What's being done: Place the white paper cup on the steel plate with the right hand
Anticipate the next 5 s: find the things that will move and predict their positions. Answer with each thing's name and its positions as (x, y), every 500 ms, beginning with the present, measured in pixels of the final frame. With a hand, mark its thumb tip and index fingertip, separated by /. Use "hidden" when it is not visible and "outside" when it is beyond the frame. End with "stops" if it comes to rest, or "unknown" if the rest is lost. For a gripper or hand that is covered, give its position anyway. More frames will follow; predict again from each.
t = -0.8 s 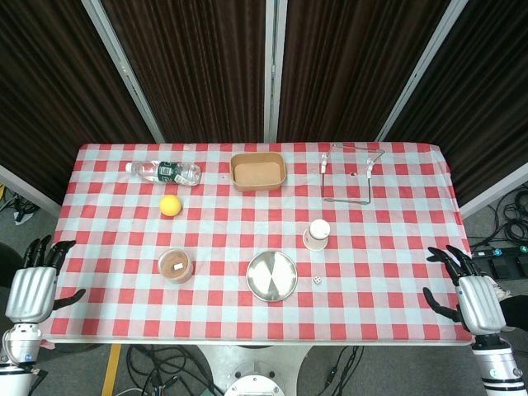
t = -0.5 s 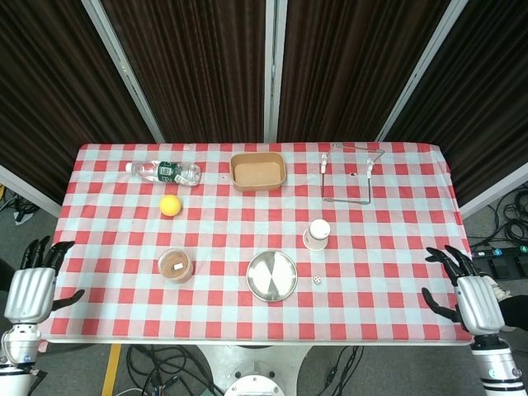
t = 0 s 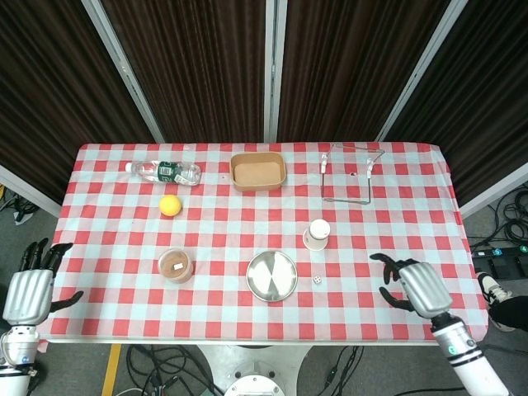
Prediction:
small white die: (317, 280) (317, 280) (315, 279) (306, 278) (272, 275) (269, 275) (268, 275) (268, 275) (268, 275) (268, 275) hidden
white paper cup: (317, 234) (317, 234) (317, 234) (317, 234) (317, 234) (317, 234) (317, 234) (317, 234) (293, 250) (273, 264) (267, 272)
right robot hand: (380, 288)/(386, 283) (328, 284)/(318, 269) (321, 283)/(313, 273) (307, 282)/(302, 275) (275, 278)/(269, 274) (296, 254)/(300, 247) (325, 249)/(325, 220) (317, 245)/(317, 213) (295, 259)/(289, 235) (277, 274)/(266, 253) (270, 282)/(258, 262)

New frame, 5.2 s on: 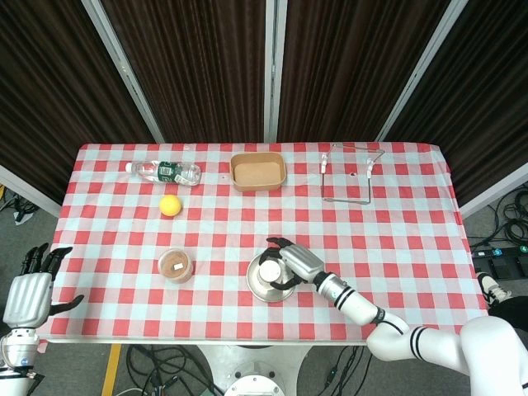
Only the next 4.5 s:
white paper cup: (268, 273) (269, 275) (270, 273) (269, 275) (270, 273) (271, 268) (271, 269) (271, 274) (285, 244) (323, 236)
right robot hand: (271, 283)/(259, 263) (271, 285)/(260, 266) (273, 283)/(262, 264) (272, 286)/(260, 266) (273, 283)/(262, 263) (274, 278)/(262, 258) (273, 278)/(262, 259) (272, 284)/(262, 264) (288, 254)/(280, 232) (323, 244)/(318, 224)

